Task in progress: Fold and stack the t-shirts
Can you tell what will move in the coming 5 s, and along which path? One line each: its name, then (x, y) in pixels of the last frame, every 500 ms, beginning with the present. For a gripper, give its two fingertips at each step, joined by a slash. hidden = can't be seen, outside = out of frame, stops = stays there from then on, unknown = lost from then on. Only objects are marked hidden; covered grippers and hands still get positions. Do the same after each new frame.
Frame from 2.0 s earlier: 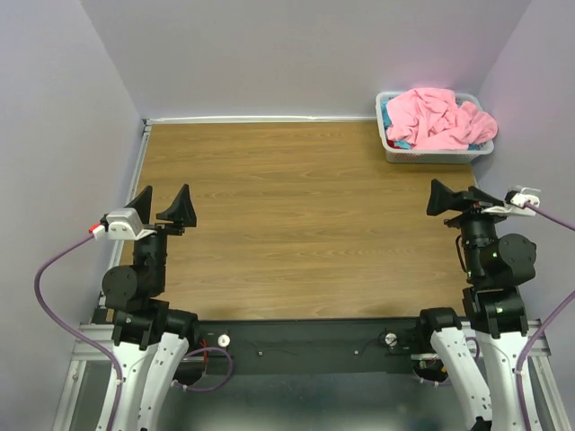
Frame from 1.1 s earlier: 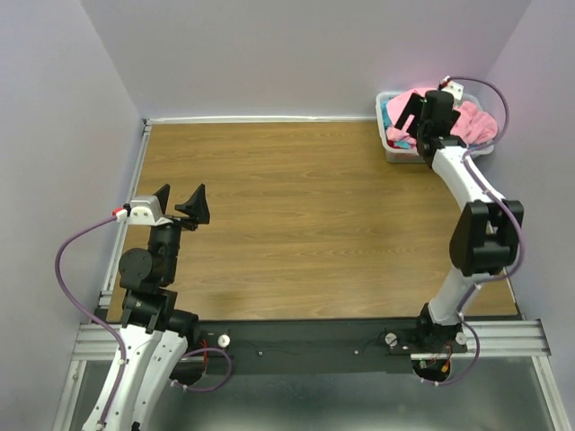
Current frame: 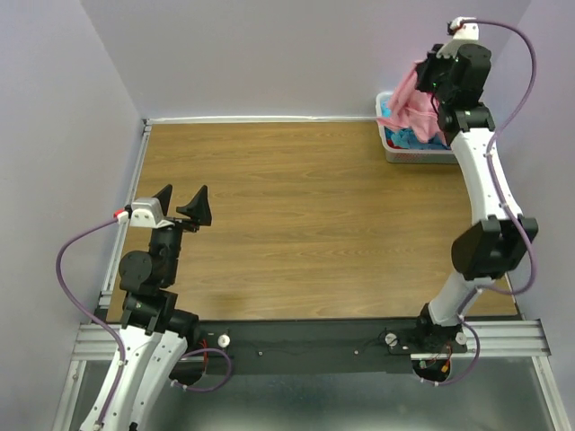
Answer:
pink t-shirt: (420, 108) (271, 203) (259, 219) (256, 222) (257, 225) (259, 232) (261, 235) (262, 232) (272, 218) (288, 197) (291, 195)
robot's left gripper: (172, 184)/(204, 184) (173, 185)/(205, 185) (187, 185)/(217, 185) (192, 191)/(221, 189) (191, 190)/(220, 188) (193, 191)/(221, 189) (196, 200)/(224, 195) (200, 223)/(220, 214) (205, 224)/(223, 216) (193, 188)/(210, 183) (195, 156)/(219, 151)
robot's right gripper: (414, 66)/(414, 66) (298, 170)/(312, 161) (310, 224)/(321, 222) (295, 225)/(309, 220) (287, 222)/(289, 221) (295, 249)/(295, 249) (298, 261)/(304, 254) (292, 230)/(302, 227) (317, 202)/(328, 202) (336, 192)/(347, 191) (322, 176)/(336, 173)

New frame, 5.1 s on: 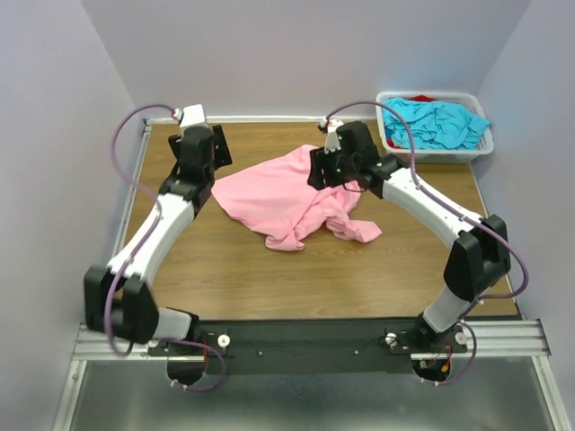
pink t-shirt: (291, 195) (291, 195) (291, 196) (290, 198) (287, 200) (284, 203) (283, 204) (283, 204) (283, 204) (282, 202) (281, 198)
robot's left gripper: (192, 155)/(219, 149) (176, 197)/(205, 190) (176, 196)/(205, 189) (176, 195)/(205, 188) (173, 195)/(203, 188) (183, 198)/(212, 192) (217, 209)/(239, 207) (212, 222)/(230, 218) (215, 209)/(223, 207) (220, 199)/(220, 199) (216, 168)/(216, 168)
robot's right gripper: (309, 183)/(323, 178) (296, 224)/(304, 222) (287, 238)/(293, 237) (265, 236)/(265, 236) (225, 256)/(231, 254) (289, 218)/(301, 215) (360, 219)/(371, 221) (369, 235)/(380, 238) (371, 227)/(382, 229) (370, 230)/(380, 232) (377, 231)/(377, 231)

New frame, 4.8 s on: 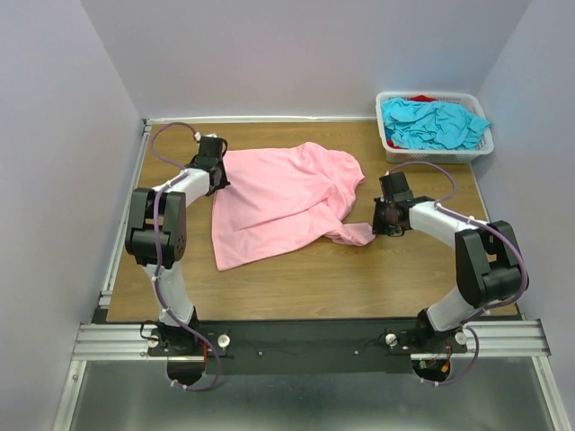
pink t-shirt: (281, 199) (281, 195) (281, 193) (281, 193) (280, 193) (288, 181) (290, 137) (292, 148) (295, 216) (298, 228) (298, 227)
robot's left gripper: (217, 184)/(217, 184) (198, 168)/(214, 165) (200, 228)/(216, 223) (202, 250)/(217, 243) (203, 249)/(211, 245) (198, 225)/(198, 225) (169, 79)/(169, 79) (104, 98)/(104, 98) (186, 118)/(186, 118) (223, 163)/(223, 163) (219, 167)/(219, 167)
robot's right gripper: (375, 232)/(375, 232) (382, 224)/(382, 224) (380, 222)/(380, 222) (375, 224)/(375, 224) (375, 223)/(375, 223) (379, 206)/(379, 206) (413, 86)/(413, 86) (507, 96)/(507, 96) (442, 98)/(442, 98) (379, 150)/(379, 150) (380, 158)/(380, 158)

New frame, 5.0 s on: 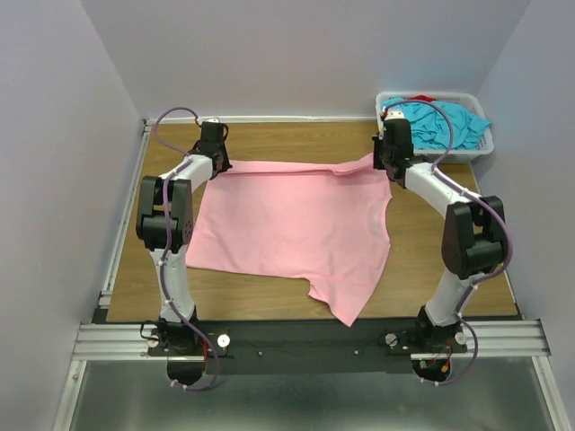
pink t-shirt: (298, 227) (296, 231) (295, 234) (294, 236) (294, 238) (293, 242) stops
robot's left gripper: (219, 167)/(219, 167) (214, 168)/(214, 168) (212, 179)/(212, 179) (211, 191)/(211, 191) (209, 192)/(209, 192) (207, 197)/(207, 197) (198, 202)/(209, 199) (197, 174)/(206, 171) (208, 182)/(211, 181) stops
robot's right gripper: (380, 158)/(380, 158) (384, 177)/(384, 177) (383, 196)/(383, 196) (380, 211)/(380, 211) (380, 216)/(380, 216) (380, 224)/(380, 224) (375, 221)/(386, 224) (381, 195)/(390, 200) (373, 187)/(379, 191) (372, 188)/(378, 193) (371, 178)/(377, 182)

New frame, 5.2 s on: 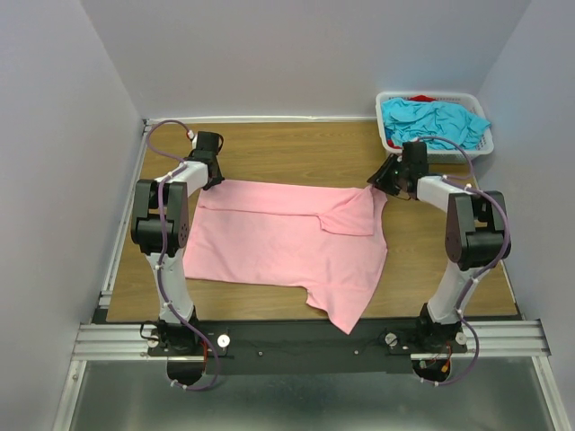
robot's left gripper: (208, 183)/(211, 183) (208, 183)/(211, 183) (207, 183)/(210, 183) (207, 183)/(210, 182) (206, 183)/(210, 182) (206, 183)/(210, 182) (206, 183)/(210, 182) (203, 183)/(212, 181) (200, 158)/(216, 154) (188, 188)/(211, 182) (191, 192)/(214, 186)
robot's right gripper: (369, 181)/(375, 185) (376, 186)/(376, 186) (385, 196)/(385, 196) (384, 193)/(388, 195) (382, 186)/(386, 189) (383, 188)/(385, 190) (390, 188)/(390, 188) (389, 185)/(392, 188) (386, 190)/(390, 193) (371, 223)/(374, 227) (368, 227)/(372, 230)

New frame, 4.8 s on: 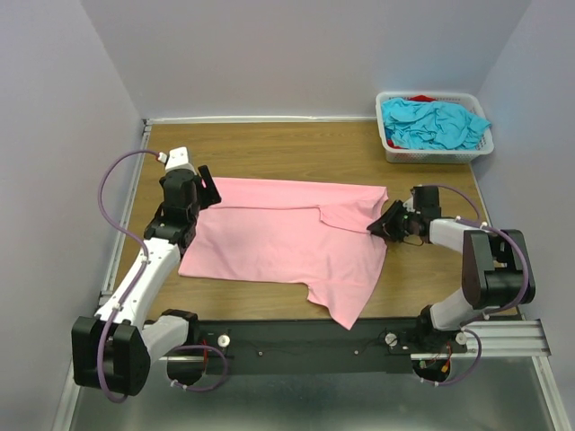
robot's left gripper: (190, 191)/(213, 185) (192, 192)/(214, 186) (192, 192)/(214, 186) (192, 193)/(215, 187) (193, 194)/(216, 188) (194, 197)/(217, 191) (196, 201)/(218, 195) (208, 192)/(227, 188) (206, 206)/(218, 203) (198, 201)/(214, 196) (215, 199)/(231, 196)
robot's right gripper: (369, 227)/(372, 231) (369, 227)/(369, 227) (368, 228)/(368, 228) (365, 238)/(367, 239) (378, 216)/(383, 220) (371, 200)/(374, 202) (373, 210)/(375, 212) (377, 188)/(380, 190) (374, 202)/(378, 204) (376, 198)/(381, 199) (359, 201)/(366, 202)

